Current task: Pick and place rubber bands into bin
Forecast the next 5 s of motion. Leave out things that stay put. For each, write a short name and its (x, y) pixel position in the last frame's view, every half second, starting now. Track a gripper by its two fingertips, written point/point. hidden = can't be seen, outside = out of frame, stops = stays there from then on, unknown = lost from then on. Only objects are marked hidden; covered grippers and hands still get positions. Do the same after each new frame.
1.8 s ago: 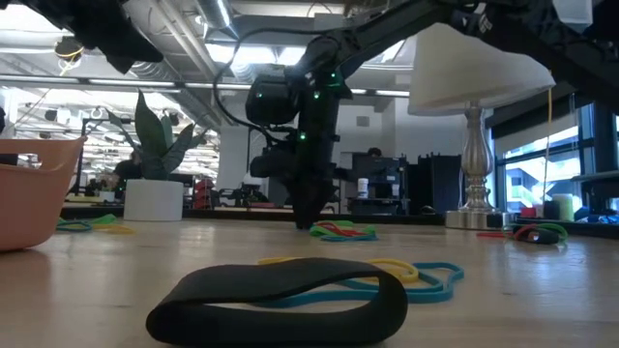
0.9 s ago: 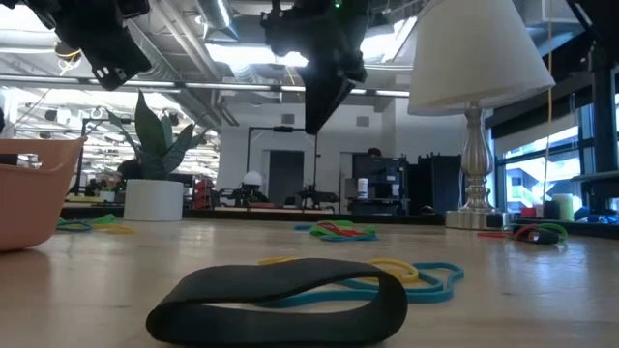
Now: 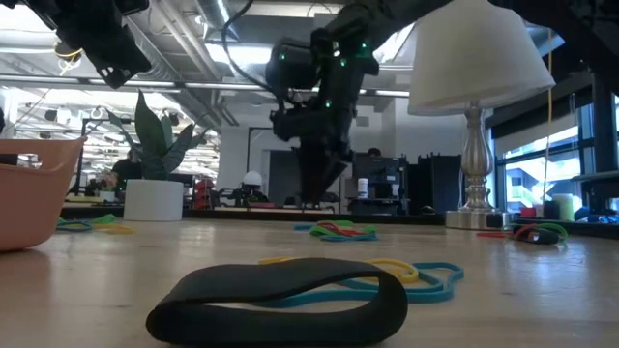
blue rubber band: (309, 227) (309, 227) hidden hidden hidden (24, 101) hidden hidden hidden hidden hidden
robot's left gripper: (148, 68)/(148, 67) (148, 68)/(148, 68) (148, 68)/(148, 68) (148, 68)/(148, 68) (148, 68)/(148, 67) (149, 67)/(149, 67) (149, 68)/(149, 68) (150, 72)/(150, 71) (150, 108)/(149, 108) (173, 116)/(173, 115) (159, 165)/(159, 164)
robot's right gripper: (303, 203)/(310, 204) (323, 242)/(326, 242) (305, 196)/(305, 196) (238, 78)/(238, 78) outside outside outside (110, 94)/(112, 95) (213, 118)/(213, 118) (424, 109)/(424, 110) (465, 123)/(465, 124)

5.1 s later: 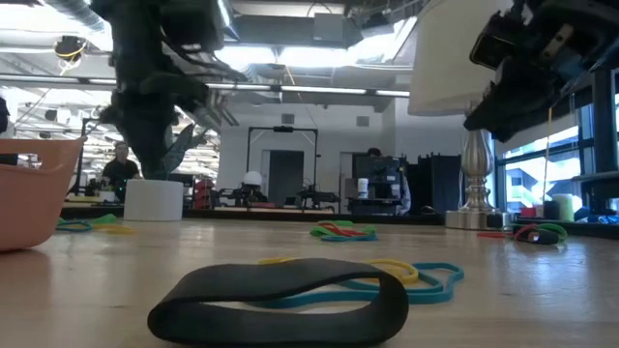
green rubber band: (87, 221) (87, 221) (87, 221) (87, 221) (89, 220) (99, 203) (106, 157) (71, 113) hidden hidden hidden
robot's left gripper: (152, 172)/(152, 172) (135, 197)/(134, 198) (104, 196)/(114, 199) (114, 211)/(126, 213) (110, 217)/(113, 218) (115, 185)/(115, 185) (123, 130)/(123, 130) (85, 98)/(85, 98) outside outside outside

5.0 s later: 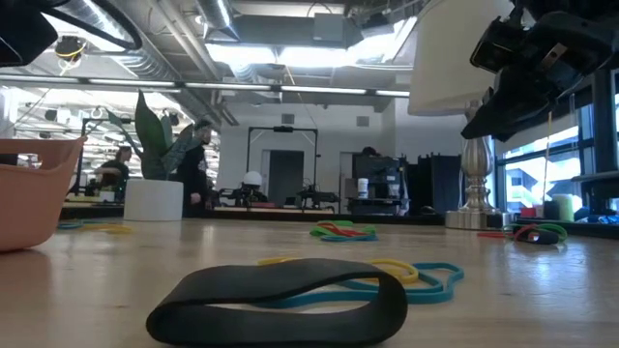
robot's left gripper: outside outside (2, 102)/(1, 101) (60, 121)/(60, 121) (71, 119)/(70, 119) (78, 107)/(78, 107) (96, 96)/(95, 96) (115, 85)/(115, 84) (115, 84)/(115, 84) (142, 65)/(142, 65) (153, 65)/(153, 65)
robot's right gripper: (463, 136)/(462, 137) (463, 135)/(462, 137) (450, 110)/(450, 110) (412, 81)/(412, 81) (403, 90)/(403, 90) outside outside outside outside outside outside

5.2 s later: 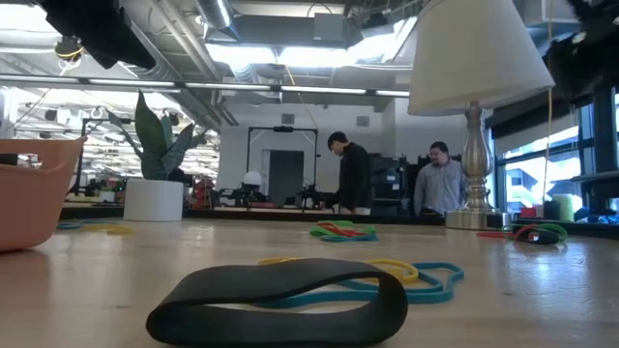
wide black rubber band: hidden hidden hidden hidden hidden (543, 174) (450, 83) hidden hidden hidden hidden
robot's left gripper: (153, 65)/(153, 65) (153, 65)/(152, 65) (153, 65)/(152, 65) (153, 65)/(152, 65) (152, 65)/(152, 65) (163, 48)/(163, 48) outside outside outside outside outside
robot's right gripper: outside outside outside/(615, 232) outside outside (583, 192)/(583, 192) (356, 4)/(356, 4) outside outside outside outside

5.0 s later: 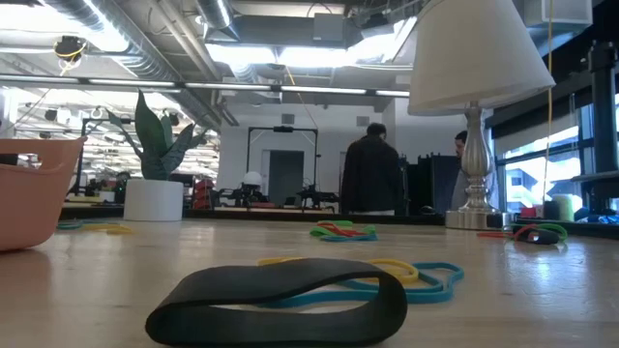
robot's left gripper: outside (47, 67)/(47, 67) outside outside (150, 81)/(151, 78) (123, 142)/(123, 143) (185, 158)/(188, 157) (252, 139)/(252, 139) (342, 151)/(343, 151) (345, 201)/(354, 201) (330, 210)/(337, 212)
robot's right gripper: outside (546, 46)/(544, 66) (575, 65)/(572, 78) (579, 58)/(574, 71) (575, 58)/(571, 71) (519, 92)/(520, 101) (458, 110)/(461, 115) (506, 122)/(506, 122) (536, 137)/(536, 137) (536, 137)/(536, 137) (542, 141)/(542, 141)

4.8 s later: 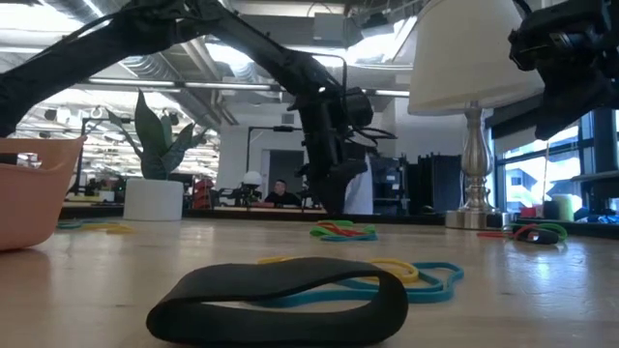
green rubber band: (338, 225) (338, 225) (338, 225) (338, 225) (339, 225) (341, 224) (347, 200) (309, 124) (207, 59) hidden hidden
robot's left gripper: (331, 209)/(339, 211) (321, 213)/(326, 215) (344, 205)/(348, 208) (331, 212)/(342, 211) (343, 215)/(356, 213) (337, 223)/(346, 223) (336, 217)/(336, 217) (337, 105)/(337, 105) (231, 56)/(231, 56) outside outside
robot's right gripper: (541, 140)/(541, 140) (551, 142)/(551, 142) (545, 138)/(545, 138) (539, 137)/(539, 137) (538, 136)/(538, 136) (541, 135)/(541, 135) (541, 135)/(541, 135) (541, 134)/(541, 134) (533, 128)/(533, 129) (526, 122)/(526, 122) (523, 118)/(523, 118)

